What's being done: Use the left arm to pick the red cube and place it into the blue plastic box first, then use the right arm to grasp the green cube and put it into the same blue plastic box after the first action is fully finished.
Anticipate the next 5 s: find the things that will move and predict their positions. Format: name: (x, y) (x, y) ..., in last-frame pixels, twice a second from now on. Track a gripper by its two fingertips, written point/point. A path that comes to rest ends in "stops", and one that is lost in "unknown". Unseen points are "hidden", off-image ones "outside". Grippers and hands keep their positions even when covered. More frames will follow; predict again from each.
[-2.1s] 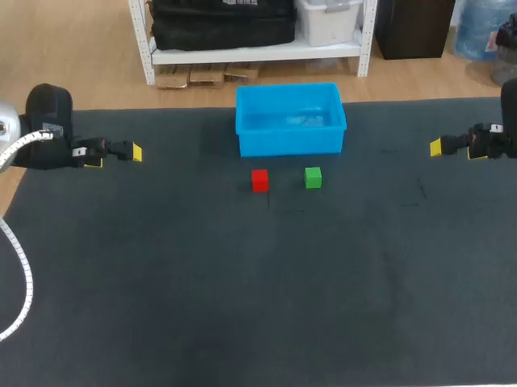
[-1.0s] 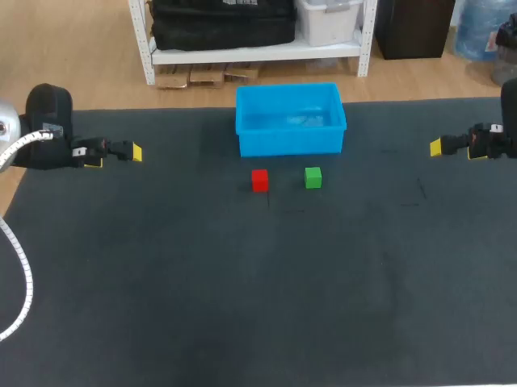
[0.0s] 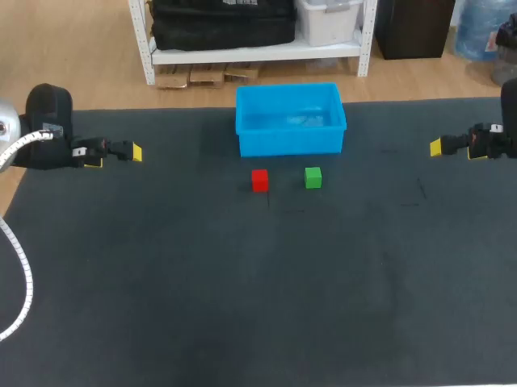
robot's left gripper: (101, 162)/(138, 158) (100, 165)/(137, 159) (111, 154)/(150, 146) (130, 146)/(170, 138) (154, 142)/(197, 134) (179, 135)/(223, 128) (199, 136)/(244, 132) (210, 138)/(255, 132) (218, 134)/(263, 133) (229, 136)/(274, 138) (233, 145)/(278, 145)

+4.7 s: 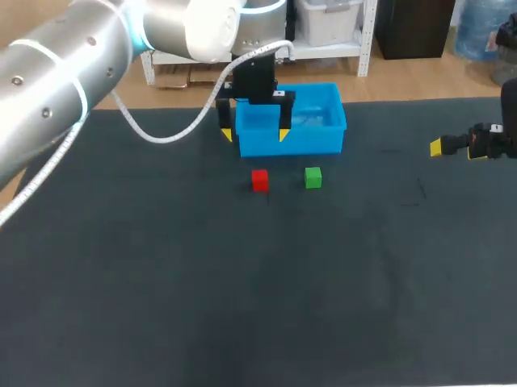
red cube: (260, 181) (260, 181) (260, 181) (260, 181) (260, 181) (260, 181) (260, 181) (259, 180) (258, 179) (256, 169) (253, 156)
robot's left gripper: (231, 139)/(276, 140) (235, 149)/(279, 148) (236, 162)/(280, 162) (237, 172)/(280, 171) (236, 183)/(278, 182) (234, 188)/(276, 186) (235, 188)/(276, 186) (245, 192)/(266, 191) (249, 190)/(263, 190) (246, 181)/(261, 181) (244, 168)/(259, 167)

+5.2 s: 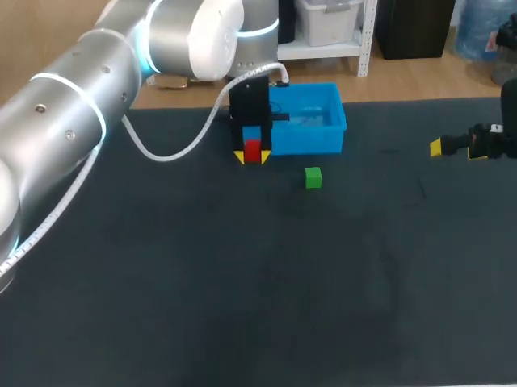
red cube: (252, 151) (249, 131) (250, 111) (253, 98) (256, 85) (258, 75) (261, 76) (263, 77) (264, 90) (277, 114) (284, 124)
robot's left gripper: (243, 162)/(258, 162) (240, 143)/(255, 143) (242, 124)/(258, 123) (246, 109)/(261, 108) (245, 94)/(260, 93) (255, 86)/(269, 86) (259, 82)/(273, 82) (260, 87)/(274, 87) (260, 101)/(273, 102) (256, 101)/(280, 102) (248, 91)/(286, 93)

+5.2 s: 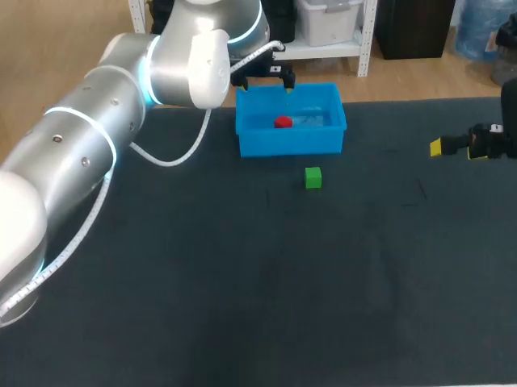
robot's left gripper: (246, 88)/(285, 91) (237, 86)/(276, 90) (218, 84)/(257, 90) (209, 92)/(245, 97) (197, 107)/(230, 113) (187, 114)/(217, 121) (178, 127)/(208, 133) (171, 130)/(201, 138) stops
robot's right gripper: (433, 153)/(469, 155) (433, 153)/(469, 155) (433, 153)/(469, 155) (433, 153)/(469, 155) (433, 153)/(469, 155) (433, 153)/(469, 155) (433, 153)/(469, 155) (433, 153)/(469, 155) (433, 154)/(469, 157) (407, 149)/(444, 149) (373, 148)/(414, 146)

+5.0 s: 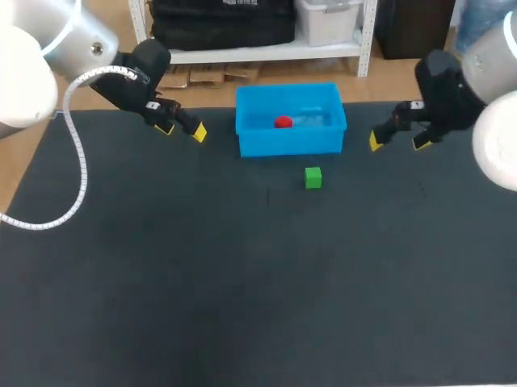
robot's right gripper: (373, 148)/(414, 146) (350, 153)/(394, 151) (334, 157)/(378, 154) (320, 157)/(365, 155) (306, 162)/(350, 160) (298, 169)/(341, 167) (296, 175)/(338, 173) (292, 178)/(334, 175) (289, 179)/(330, 175) (292, 181)/(333, 180) (303, 182)/(324, 181)

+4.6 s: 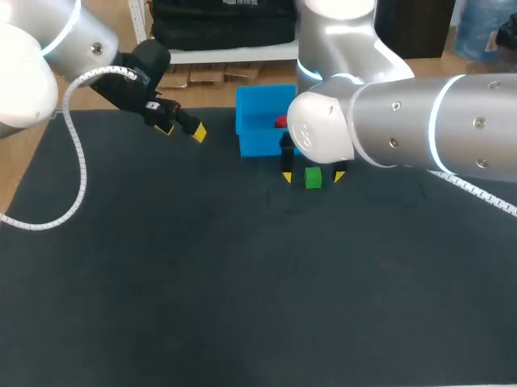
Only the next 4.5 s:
green cube: (313, 177) (313, 177) (318, 167) (327, 154) (340, 137) (344, 115) (341, 98) (334, 92) (327, 88) (319, 84)
robot's right gripper: (292, 181)/(334, 180) (306, 182)/(321, 181) (309, 175)/(323, 174) (319, 157)/(334, 157) (332, 140)/(347, 141) (337, 119)/(352, 119) (334, 103)/(349, 102) (325, 93)/(338, 91) (321, 92)/(333, 89) (314, 88)/(326, 85)

